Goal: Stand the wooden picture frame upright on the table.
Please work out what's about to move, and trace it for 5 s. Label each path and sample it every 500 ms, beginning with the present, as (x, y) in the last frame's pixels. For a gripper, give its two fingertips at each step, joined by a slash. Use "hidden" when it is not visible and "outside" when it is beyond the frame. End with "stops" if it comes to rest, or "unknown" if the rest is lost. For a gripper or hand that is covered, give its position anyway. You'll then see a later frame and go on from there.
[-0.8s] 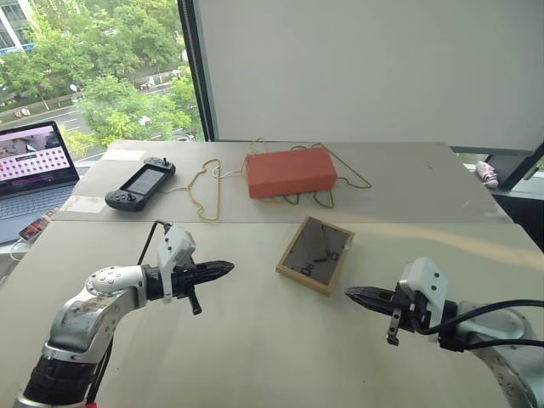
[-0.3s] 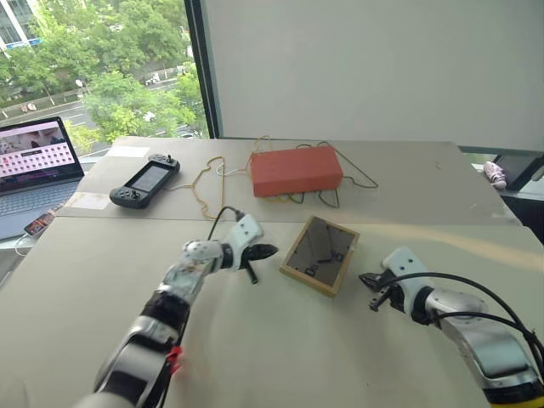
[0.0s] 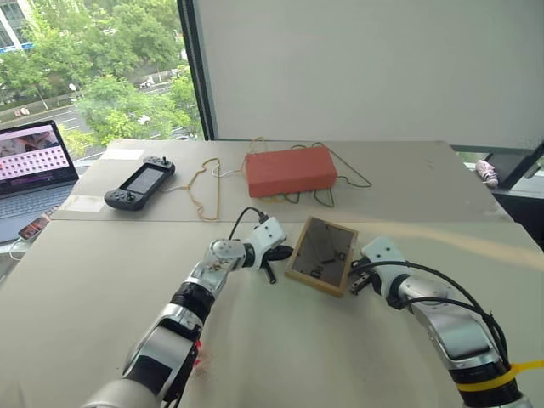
wooden picture frame: (322, 256) (280, 281) (280, 283) (283, 284) (288, 287) stops
left gripper: (294, 250)/(292, 252) (251, 284)/(249, 286) (217, 272)/(215, 289) (228, 266)/(225, 291) (265, 270)/(260, 298) (274, 288)/(270, 306) (271, 296)/(268, 308) stops
right gripper: (350, 265)/(352, 263) (311, 286)/(313, 284) (312, 289)/(313, 286) (315, 291)/(317, 289) (318, 292)/(320, 290) (317, 292)/(319, 289) (320, 263)/(325, 257) (272, 264)/(285, 249) (263, 294)/(271, 279) (267, 284)/(275, 269) (278, 276)/(287, 278)

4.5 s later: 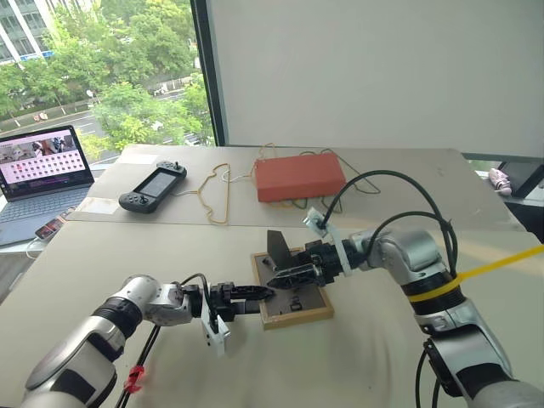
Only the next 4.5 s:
wooden picture frame: (291, 287) (289, 288) (286, 289) (285, 289) (273, 291) (272, 285) (296, 230) (309, 223) (312, 239) (313, 238)
left gripper: (275, 292)/(273, 305) (274, 293)/(271, 306) (272, 294)/(270, 307) (270, 295)/(269, 308) (269, 285)/(266, 303) (256, 276)/(256, 301) (243, 280)/(249, 310) (241, 282)/(250, 314) (241, 279)/(251, 312) (235, 275)/(248, 308)
right gripper: (267, 284)/(275, 269) (278, 276)/(287, 278) (290, 269)/(298, 286) (301, 269)/(306, 291) (290, 273)/(294, 293) (291, 272)/(293, 290) (309, 244)/(314, 247) (319, 249)/(326, 241) (324, 267)/(332, 257) (345, 274)/(355, 261)

